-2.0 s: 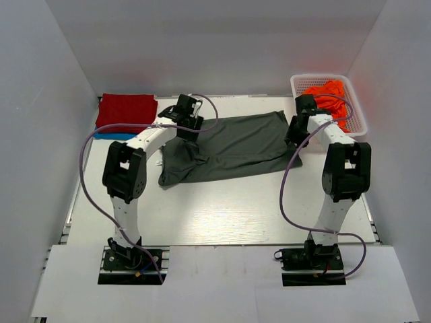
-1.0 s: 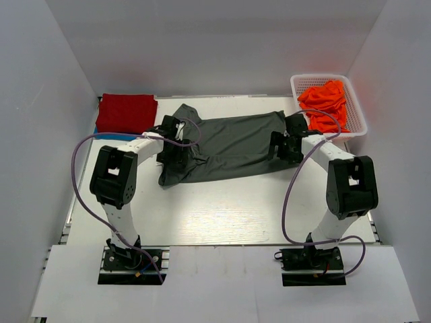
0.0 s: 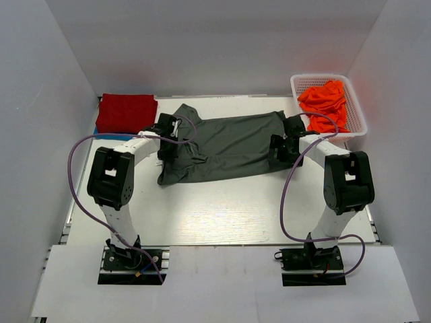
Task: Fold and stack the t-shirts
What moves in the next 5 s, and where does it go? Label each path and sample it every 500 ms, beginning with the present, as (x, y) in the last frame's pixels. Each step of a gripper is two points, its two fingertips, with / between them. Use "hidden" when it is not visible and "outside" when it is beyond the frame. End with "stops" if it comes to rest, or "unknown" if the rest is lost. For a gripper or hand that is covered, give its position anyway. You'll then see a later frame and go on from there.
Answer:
dark grey-green t-shirt: (227, 147) (227, 145) (227, 145) (227, 145) (225, 146) (223, 148) (222, 148) (220, 156) (220, 169) stops
robot's left gripper: (172, 161)/(172, 161) (171, 148)/(171, 148) (156, 148)/(176, 146) (158, 175)/(178, 169) (144, 180)/(163, 171) (129, 195)/(150, 187) (160, 167)/(178, 156) (165, 181)/(182, 171) (151, 202)/(171, 191) (175, 174)/(194, 167) (182, 176)/(202, 172)
robot's right gripper: (270, 162)/(289, 166) (272, 164)/(291, 168) (273, 150)/(292, 154) (265, 149)/(283, 153) (269, 147)/(287, 152) (273, 138)/(291, 143) (263, 147)/(281, 151) (264, 160)/(281, 165) (264, 189)/(283, 192) (264, 171)/(283, 174) (268, 172)/(288, 177)

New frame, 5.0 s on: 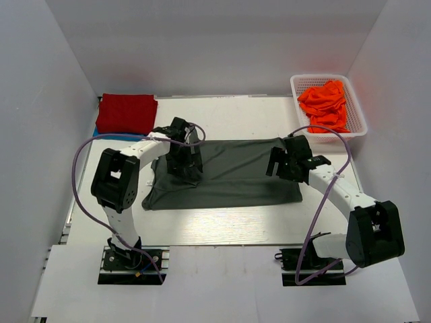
robot's left gripper: (182, 175)/(201, 171) (185, 177)/(205, 174) (200, 163)/(218, 159) (188, 164)/(208, 161) (148, 187)/(167, 175) (151, 198)/(168, 183) (161, 180)/(176, 167) (159, 190)/(174, 177) (159, 191)/(174, 178) (156, 195)/(173, 181) (168, 121)/(186, 113)
robot's right gripper: (268, 173)/(287, 177) (269, 170)/(289, 175) (273, 168)/(293, 173) (269, 169)/(290, 173) (220, 169)/(238, 163) (191, 171)/(208, 162) (194, 171)/(211, 163) (196, 170)/(214, 163) (210, 165)/(228, 160) (212, 150)/(229, 145) (252, 132)/(272, 136)

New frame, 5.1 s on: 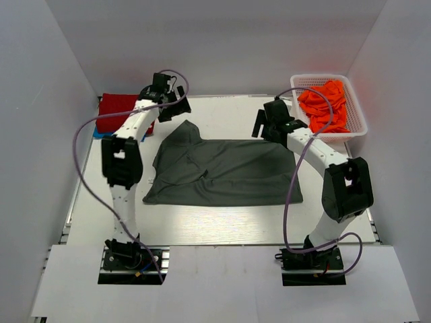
dark grey-green t-shirt: (222, 170) (222, 170) (222, 170) (222, 170) (222, 170) (222, 171) (224, 177) (225, 182) (225, 184) (225, 184) (225, 188)
robot's left gripper: (171, 119)/(189, 112) (180, 122)/(194, 119) (190, 124)/(190, 124) (184, 125)/(184, 125) (182, 126)/(182, 126) (181, 125)/(181, 125) (172, 137)/(172, 137) (170, 182)/(170, 182) (153, 191)/(173, 180) (171, 174)/(189, 165) (174, 180)/(192, 170)
robot's right gripper: (257, 134)/(276, 138) (267, 139)/(286, 145) (271, 140)/(289, 147) (271, 131)/(286, 139) (274, 136)/(283, 141) (281, 141)/(281, 141) (285, 144)/(285, 144) (287, 158)/(287, 158) (300, 175)/(320, 185) (269, 158)/(289, 162) (295, 182)/(315, 189)

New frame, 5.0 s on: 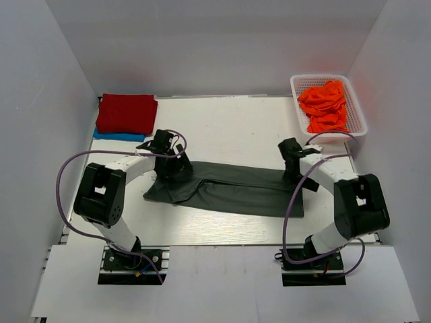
dark grey-green t-shirt: (225, 188) (226, 186) (242, 161) (248, 161) (243, 160) (234, 164) (233, 165) (233, 165) (233, 159) (233, 148) (234, 143)
robot's left gripper: (174, 180)/(192, 170) (174, 172)/(193, 164) (212, 117)/(227, 114) (242, 103)/(256, 104) (198, 70)/(219, 66) (182, 168)/(202, 163) (194, 228)/(210, 225) (207, 226)/(212, 226) (215, 211)/(215, 211) (219, 172)/(219, 172) (215, 149)/(215, 149)
robot's right gripper: (295, 182)/(315, 189) (301, 175)/(322, 184) (266, 167)/(285, 168) (262, 174)/(280, 174) (243, 199)/(259, 199) (232, 203)/(250, 202) (244, 224)/(262, 231) (252, 224)/(260, 227) (254, 211)/(254, 211) (257, 170)/(257, 170) (258, 145)/(258, 145)

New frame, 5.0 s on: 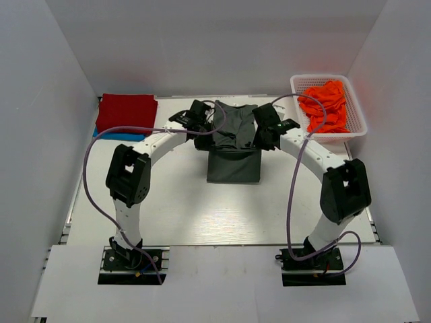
dark grey-green t-shirt: (234, 143) (233, 141) (233, 140) (233, 140) (233, 141) (233, 152) (228, 171) (226, 165) (225, 160) stops
robot's left gripper: (215, 150)/(215, 150) (213, 140)/(213, 140) (204, 125)/(221, 123) (196, 171)/(215, 168) (209, 175)/(215, 174) (209, 185)/(209, 185) (206, 184)/(206, 184) (202, 147)/(202, 147) (199, 137)/(202, 136) (190, 159)/(208, 155) (197, 158)/(212, 156)
robot's right gripper: (259, 146)/(259, 146) (253, 135)/(253, 135) (246, 124)/(263, 128) (251, 165)/(268, 170) (252, 170)/(256, 172) (255, 183)/(255, 183) (256, 187)/(256, 187) (249, 149)/(249, 149) (244, 136)/(249, 139) (247, 139)/(263, 146) (253, 154)/(269, 160)

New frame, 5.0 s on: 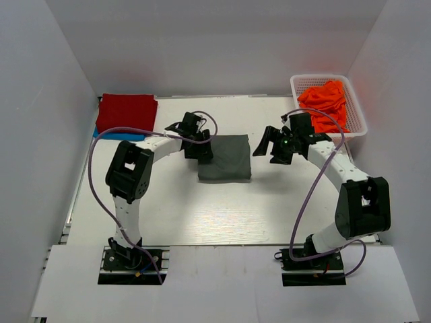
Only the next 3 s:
dark grey-green t-shirt: (224, 158) (222, 156) (186, 114) (141, 103) (129, 108) (125, 109) (125, 109)
robot's left gripper: (199, 158)/(213, 156) (206, 150)/(206, 150) (181, 105)/(181, 105) (128, 91)/(128, 91) (102, 101)/(108, 100) (93, 105)/(112, 98) (128, 112)/(148, 102)
robot's right gripper: (254, 154)/(270, 161) (258, 154)/(275, 159) (262, 157)/(280, 162) (270, 147)/(289, 153) (268, 142)/(287, 150) (266, 143)/(285, 151) (271, 163)/(289, 170)

